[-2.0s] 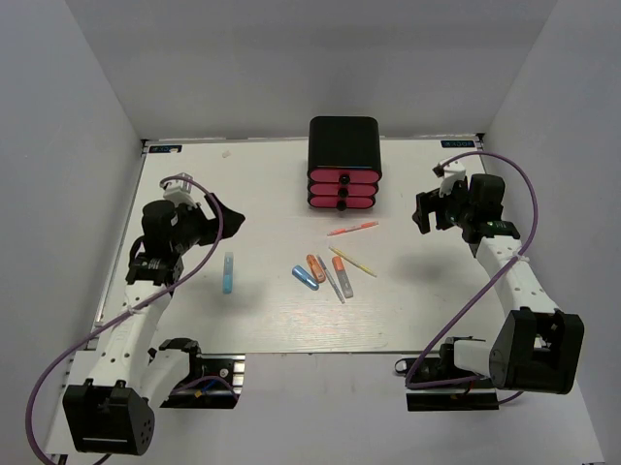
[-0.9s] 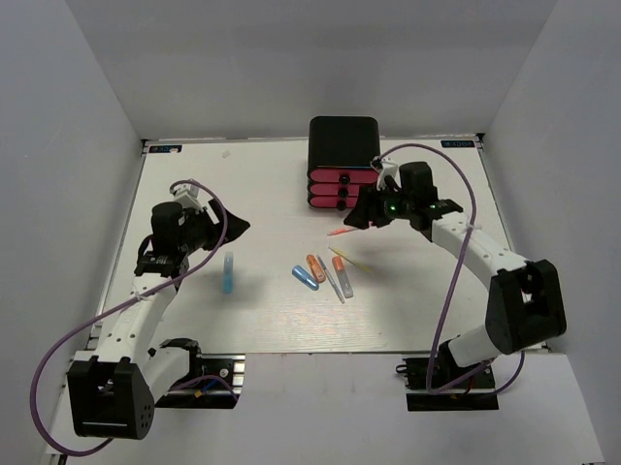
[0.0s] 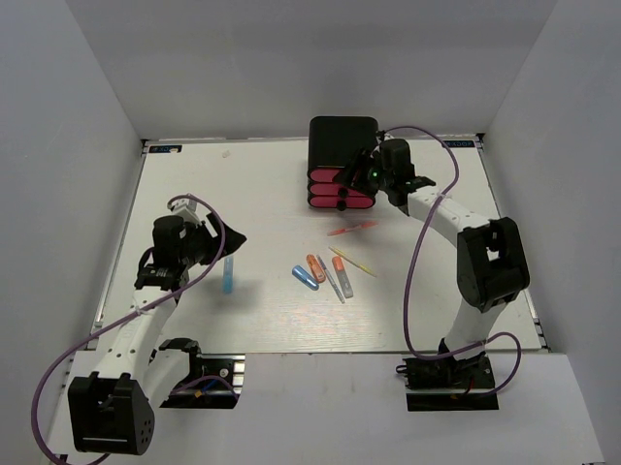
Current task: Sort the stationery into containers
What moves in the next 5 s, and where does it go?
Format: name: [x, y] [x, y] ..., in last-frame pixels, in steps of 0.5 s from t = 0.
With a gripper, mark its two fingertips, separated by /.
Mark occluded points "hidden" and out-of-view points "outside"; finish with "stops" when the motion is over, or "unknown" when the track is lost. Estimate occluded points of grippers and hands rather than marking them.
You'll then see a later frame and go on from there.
light blue highlighter: [228, 273] [228, 273] [228, 273] [228, 273] [228, 273] [237, 275] [281, 179] [328, 146] [351, 154] [352, 161] [353, 166]
robot's left gripper: [225, 245]/[244, 237] [223, 253]/[242, 244] [220, 266]/[240, 256] [219, 268]/[236, 261] [223, 263]/[235, 261] [235, 258]/[242, 256] [277, 165]/[282, 163] [329, 132]/[333, 131] [348, 141]/[354, 141] [348, 153]/[356, 153] [332, 153]/[351, 154]
robot's right gripper: [334, 179]/[348, 185] [337, 180]/[345, 183] [335, 198]/[349, 203] [333, 213]/[352, 217] [342, 226]/[363, 214] [349, 226]/[360, 214] [359, 225]/[359, 225] [366, 222]/[366, 222] [372, 224]/[372, 224] stops

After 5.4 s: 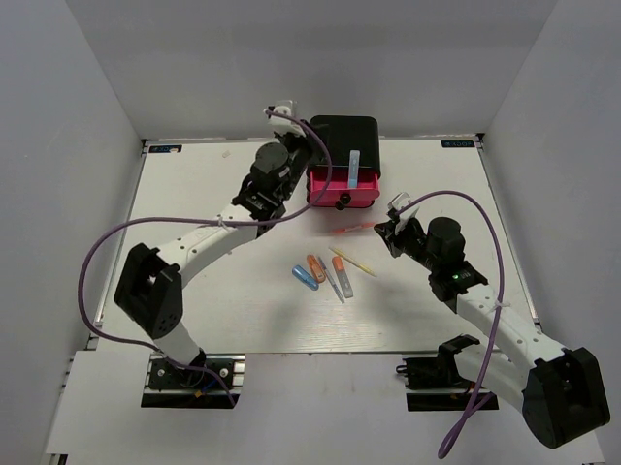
light blue highlighter: [353, 170] [353, 170] [353, 170] [352, 170] [339, 179] [337, 185] stops
grey highlighter with orange cap: [343, 277] [343, 277] [343, 277] [343, 277] [343, 277] [343, 277] [343, 277] [343, 277] [345, 280] [337, 240] [330, 191]
robot's left gripper: [328, 126]/[328, 126] [373, 146]/[373, 146] [369, 158]/[369, 158] [360, 159]/[360, 159] [351, 158]/[351, 158] [335, 147]/[356, 150] [274, 201]/[303, 197] [248, 232]/[276, 222] [242, 243]/[269, 232] [242, 250]/[269, 238] [256, 264]/[281, 253]
robot's right gripper: [375, 226]/[375, 225] [379, 225]/[379, 224] [381, 227]/[381, 226] [381, 227]/[382, 226] [381, 227]/[382, 226] [363, 256]/[372, 240] [352, 275]/[354, 267] [335, 264]/[344, 257] [337, 276]/[346, 268] [339, 271]/[342, 268] [316, 184]/[317, 178]

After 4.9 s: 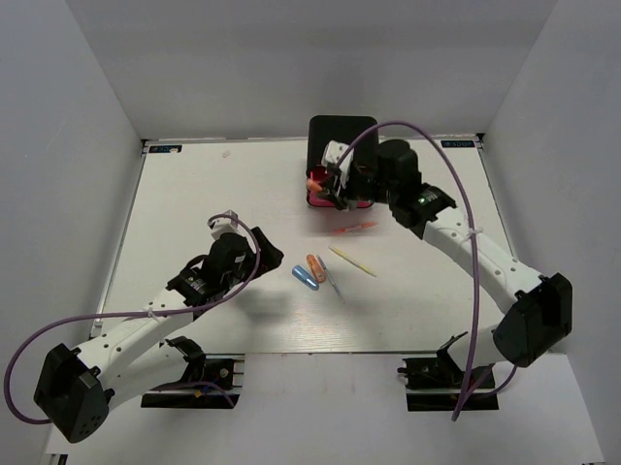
grey highlighter with orange cap: [328, 195] [339, 175] [344, 172] [344, 181] [343, 180] [343, 180] [343, 180] hidden hidden hidden hidden
robot's left gripper: [255, 264]/[280, 253] [259, 264]/[283, 253] [260, 263]/[284, 252] [263, 264]/[287, 254] [266, 266]/[290, 255] stops
robot's right gripper: [315, 193]/[317, 186] [323, 166]/[324, 160] [332, 178]/[332, 171] [340, 169]/[344, 153] [349, 217]/[355, 210] [345, 211]/[357, 213] [342, 197]/[350, 199] [338, 181]/[345, 184] [335, 175]/[345, 178] [347, 176]/[358, 180] [346, 171]/[360, 173]

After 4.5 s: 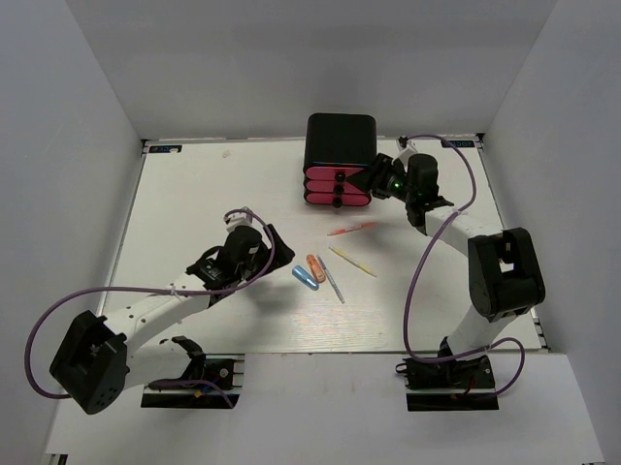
yellow pen: [353, 262] [353, 262] [353, 262] [353, 262] [353, 262] [353, 262] [353, 262] [353, 262] [353, 262] [350, 263] [342, 225]
robot's left gripper: [268, 263]/[292, 253] [268, 263]/[292, 253] [281, 250]/[296, 244] [319, 214]/[327, 208] [328, 197]/[338, 188] [335, 195]/[343, 186] [340, 192]/[344, 187] [335, 214]/[343, 205] [323, 220]/[337, 208] [291, 222]/[313, 213] [279, 238]/[304, 227]
robot's right gripper: [347, 178]/[357, 181] [345, 171]/[360, 173] [351, 175]/[361, 174] [360, 203]/[364, 202] [370, 208]/[376, 206] [375, 207]/[381, 206] [371, 213]/[382, 209] [366, 232]/[370, 222] [361, 274]/[363, 258] [357, 268]/[358, 267] [355, 231]/[355, 231]

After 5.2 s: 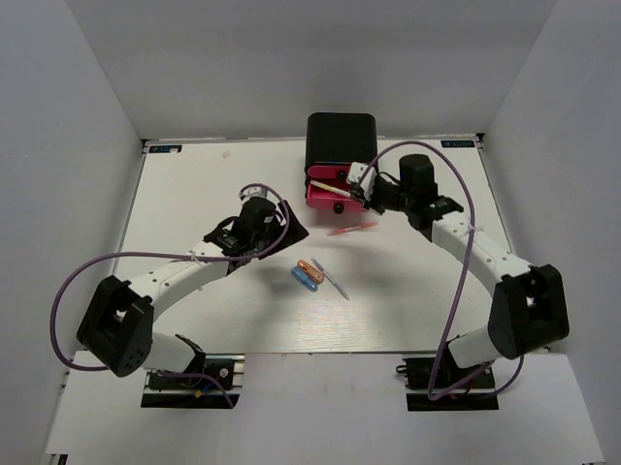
yellow pen: [337, 191] [340, 197] [352, 190] [353, 189] [353, 189] [353, 189] [353, 189] hidden hidden hidden [353, 189]
grey-blue pen: [331, 279] [331, 279] [331, 279] [331, 279] [331, 279] [331, 275] [332, 269] [331, 204] [336, 186] [338, 195] [332, 193]
blue capsule-shaped eraser: [305, 280] [305, 280] [305, 280] [305, 280] [305, 280] [293, 297] [270, 331] [266, 337] stops
orange capsule-shaped eraser: [310, 271] [310, 271] [310, 271] [310, 271] [310, 271] [306, 278] [298, 291] stops
robot's left gripper: [281, 245]/[306, 233] [279, 251]/[304, 239] [278, 251]/[302, 238] [290, 249]/[305, 244] [285, 252]/[308, 244] [272, 254]/[295, 246] [267, 258]/[290, 249] [261, 273]/[284, 263] stops
robot's right gripper: [351, 195]/[351, 195] [351, 194]/[353, 184] [356, 196]/[356, 195] [358, 260]/[357, 247] [342, 293]/[342, 276] [330, 288]/[334, 273] [335, 271]/[335, 271] [333, 201]/[333, 201] [339, 184]/[339, 184] [344, 184]/[345, 180] [375, 215]/[376, 206]

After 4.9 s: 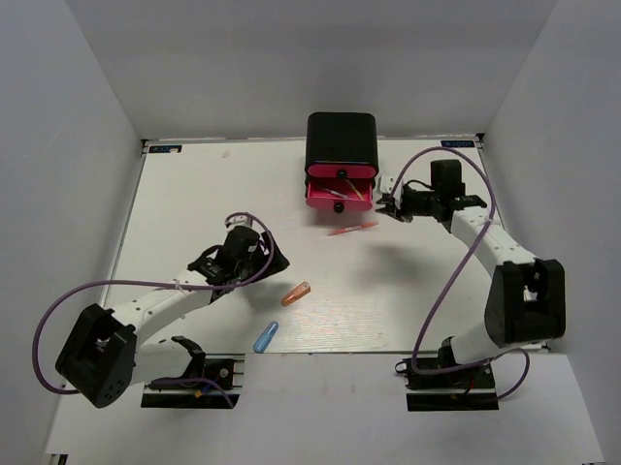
orange pen: [353, 229] [353, 229] [353, 229] [353, 229] [354, 232] [353, 233] [355, 237] [348, 226] [337, 192] [333, 182] [333, 188]
robot's right gripper: [374, 210]/[375, 203] [376, 232]/[376, 220] [376, 226]/[375, 215] [377, 231]/[374, 220] [377, 231]/[375, 226] [373, 231]/[372, 226] [375, 233]/[374, 232] [375, 238]/[375, 236] [357, 183]/[357, 181] [355, 184]/[355, 182] [356, 189]/[356, 183]

